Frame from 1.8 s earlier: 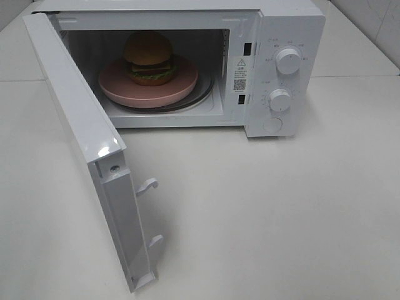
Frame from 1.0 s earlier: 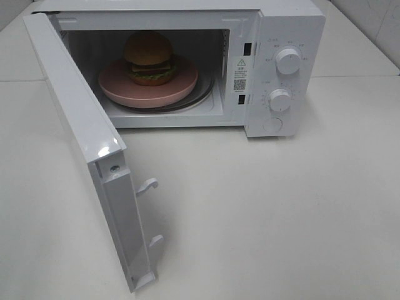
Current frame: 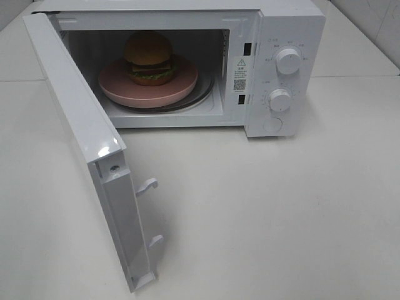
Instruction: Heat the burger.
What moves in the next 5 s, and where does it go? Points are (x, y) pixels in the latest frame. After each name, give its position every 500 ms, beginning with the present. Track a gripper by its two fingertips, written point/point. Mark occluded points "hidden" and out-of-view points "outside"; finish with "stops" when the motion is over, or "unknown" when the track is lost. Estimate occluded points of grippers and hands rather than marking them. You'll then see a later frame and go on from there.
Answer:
white microwave door: (88, 144) (88, 144) (88, 144) (88, 144) (88, 144) (88, 144) (88, 144) (88, 144) (103, 137) (127, 119) (147, 95)
left gripper: outside outside outside outside outside outside (0, 104)/(1, 107) (26, 111)/(27, 115) (50, 103)/(52, 107) (69, 87)/(71, 91) (84, 72)/(86, 76)

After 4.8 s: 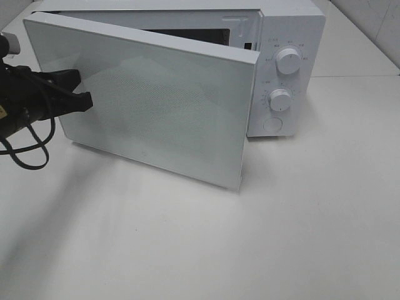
white microwave door: (145, 101) (149, 86) (150, 80) stops
left gripper: (78, 74)/(79, 78) (95, 68)/(96, 73) (132, 67)/(134, 71) (183, 69)/(184, 73) (165, 61)/(167, 65) (131, 62)/(133, 66) (95, 101)/(97, 106) (53, 121)/(55, 126) outside outside outside

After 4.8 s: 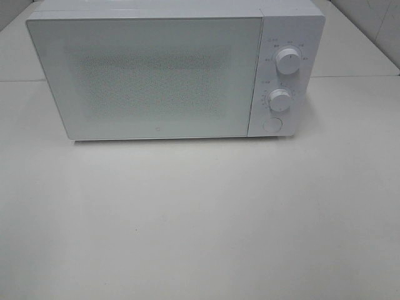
right gripper: outside outside outside outside outside outside outside (361, 77)/(399, 80) (326, 94)/(371, 96) (281, 110)/(327, 111) (264, 105)/(306, 106)

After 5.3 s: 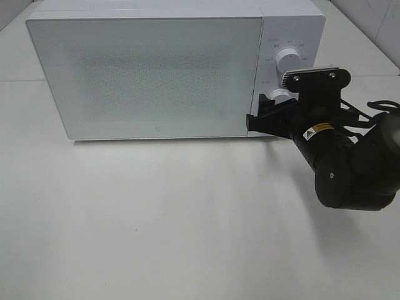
right gripper: (262, 97)/(302, 97) (260, 98)/(300, 99) (258, 100)/(298, 100) (262, 100)/(295, 100) (268, 99)/(291, 101) (271, 94)/(285, 106) (279, 89)/(274, 111) (280, 88)/(272, 111) (279, 88)/(271, 111) (282, 88)/(272, 116) (286, 88)/(273, 123)

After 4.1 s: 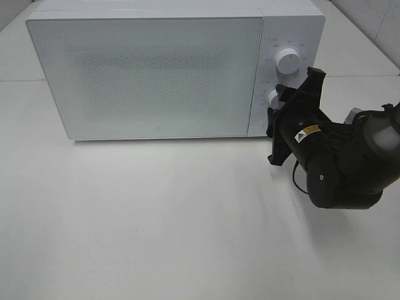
right gripper: (279, 88)/(271, 111) (283, 88)/(272, 118) (287, 88)/(274, 124) (291, 88)/(275, 131) (314, 61)/(318, 106) (314, 49)/(331, 73) (320, 91)/(328, 104) (326, 125)/(325, 130) outside outside outside

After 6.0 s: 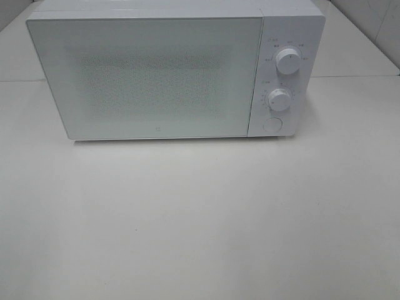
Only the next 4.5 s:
right gripper: outside outside outside outside outside outside outside (336, 120)/(335, 124) (306, 129)/(305, 133) (286, 124)/(286, 128)

